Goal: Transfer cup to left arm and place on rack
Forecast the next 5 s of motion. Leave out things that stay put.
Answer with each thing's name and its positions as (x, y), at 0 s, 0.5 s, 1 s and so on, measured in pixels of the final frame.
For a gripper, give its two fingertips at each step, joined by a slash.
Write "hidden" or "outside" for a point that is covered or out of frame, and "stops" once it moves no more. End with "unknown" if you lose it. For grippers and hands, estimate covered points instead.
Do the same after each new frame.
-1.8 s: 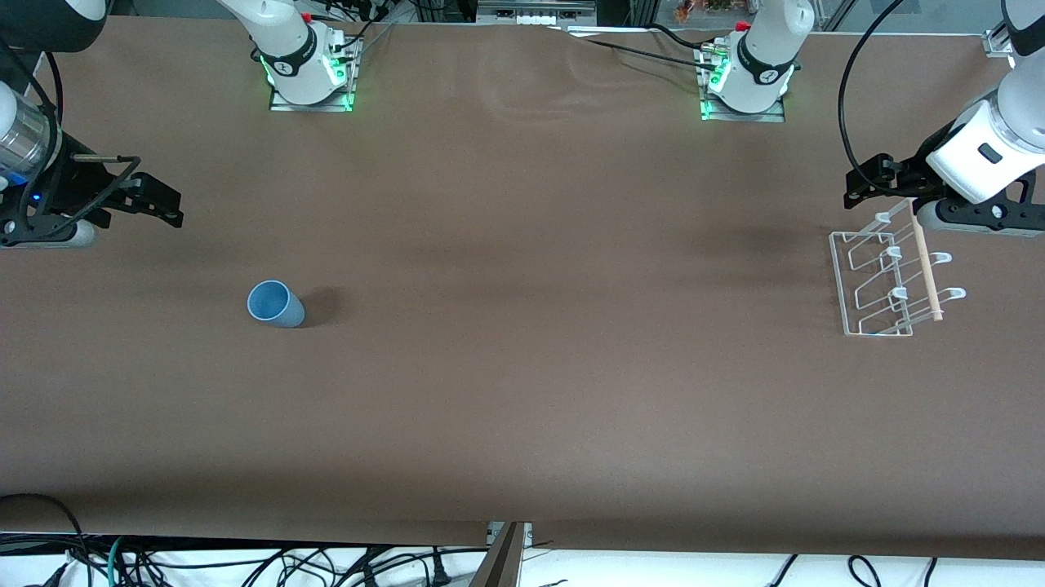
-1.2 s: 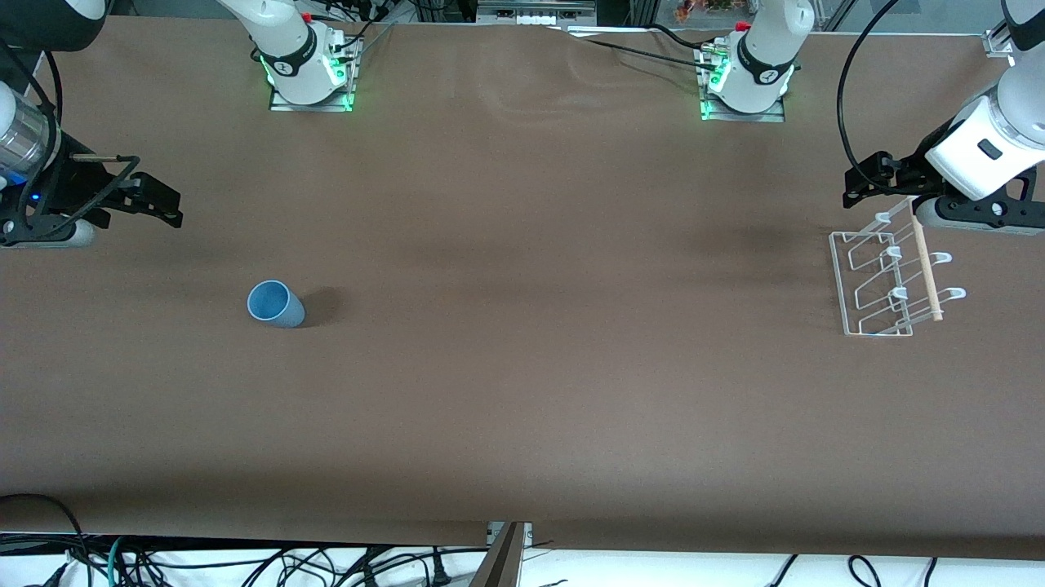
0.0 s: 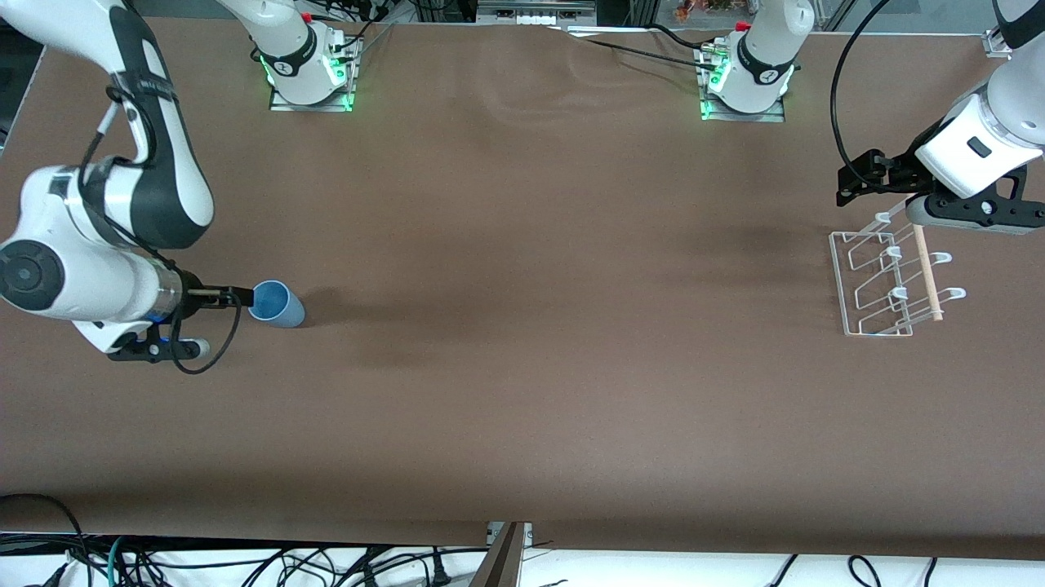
blue cup: (276, 303) (276, 303) (276, 303) (276, 303) (276, 303) (276, 303) (282, 310) (290, 317) (354, 314) (426, 309) (490, 300)
robot's left gripper: (840, 200)/(903, 207) (839, 199)/(902, 207) (839, 199)/(902, 206) (838, 199)/(901, 206) (838, 199)/(901, 206) (838, 199)/(901, 206) (838, 199)/(901, 206) (838, 199)/(901, 206) (837, 199)/(900, 206) (829, 193)/(891, 201) (749, 213)/(798, 232)
robot's right gripper: (195, 301)/(247, 301) (226, 314)/(272, 313) (231, 314)/(276, 313) (224, 310)/(270, 308) (217, 305)/(263, 301) (224, 300)/(268, 296) (253, 299)/(264, 298) (266, 314)/(269, 314) (331, 317)/(333, 317) (406, 307)/(408, 307) (487, 306)/(489, 306)

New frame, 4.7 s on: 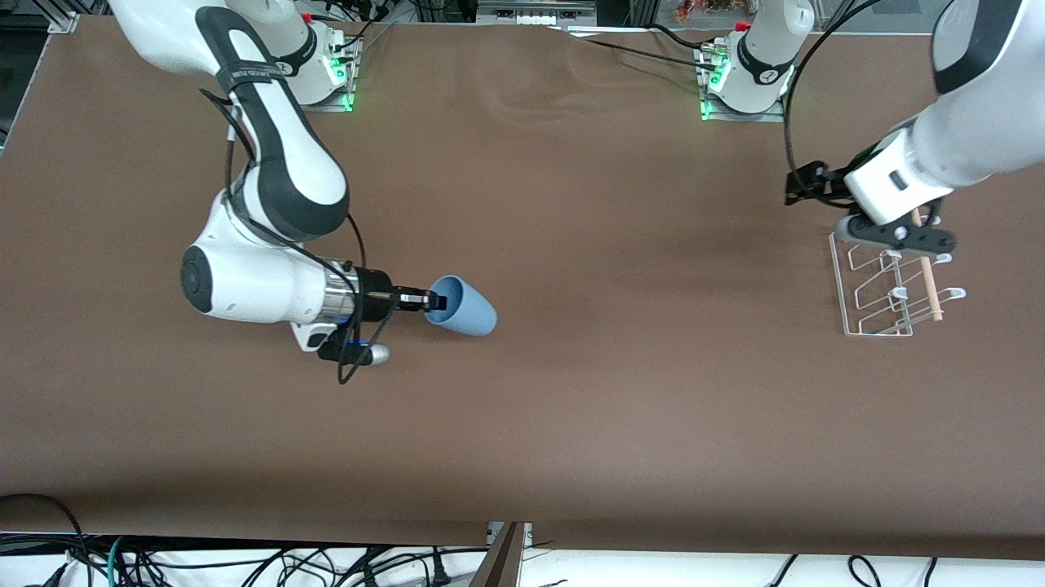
blue cup: (460, 307) (515, 294) (570, 281) (597, 270) (610, 258) (622, 248) (624, 247) (625, 246) (638, 243) (670, 241) (729, 236)
robot's left gripper: (788, 198)/(845, 210) (726, 225)/(767, 252) (696, 254)/(723, 303) (647, 262)/(658, 320) (623, 243)/(623, 299) (634, 224)/(631, 280) (632, 228)/(630, 281) (631, 235)/(629, 280) (637, 229)/(634, 274) (679, 218)/(678, 262) (758, 214)/(764, 256)
robot's right gripper: (442, 303)/(444, 303) (527, 295)/(529, 296) (559, 277)/(561, 278) (584, 256)/(586, 257) (594, 248)/(596, 249) (603, 241)/(605, 242) (605, 239)/(607, 240) (605, 239)/(607, 240) (579, 248)/(600, 259) (442, 285)/(484, 298) (334, 306)/(386, 313)

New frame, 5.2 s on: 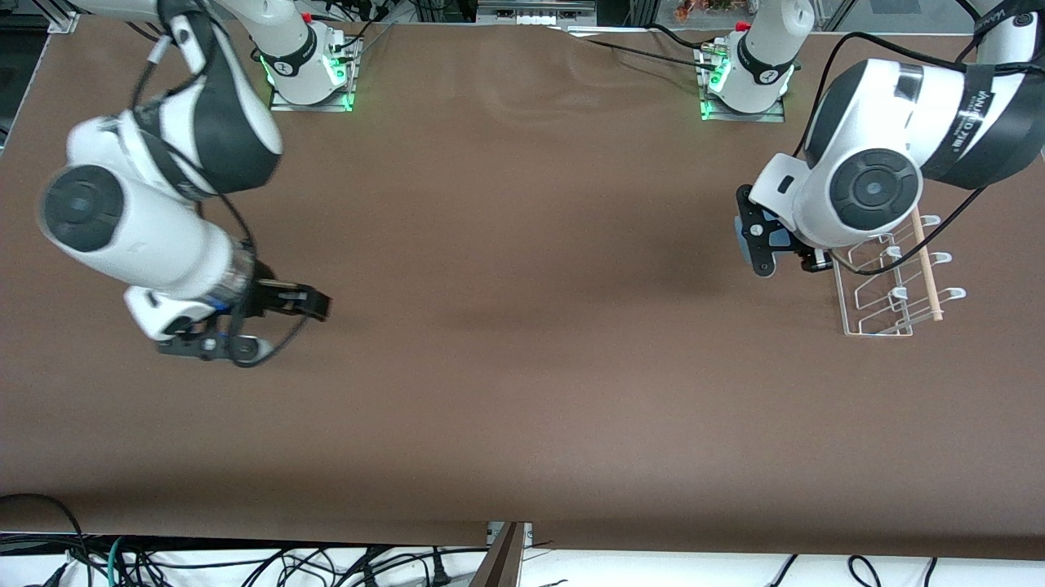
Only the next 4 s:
blue cup: (763, 233) hidden (893, 201) (897, 201) (900, 201) (882, 223) hidden hidden (860, 246)
robot's left gripper: (793, 205)/(803, 247) (851, 176)/(878, 210) (883, 179)/(912, 210) (900, 171)/(924, 200) (901, 180)/(924, 209) (899, 188)/(921, 217) (896, 188)/(926, 225) (875, 191)/(927, 215) (823, 216)/(882, 224)
robot's right gripper: (260, 311)/(316, 315) (152, 272)/(215, 271) (118, 239)/(185, 240) (107, 239)/(176, 240) stops

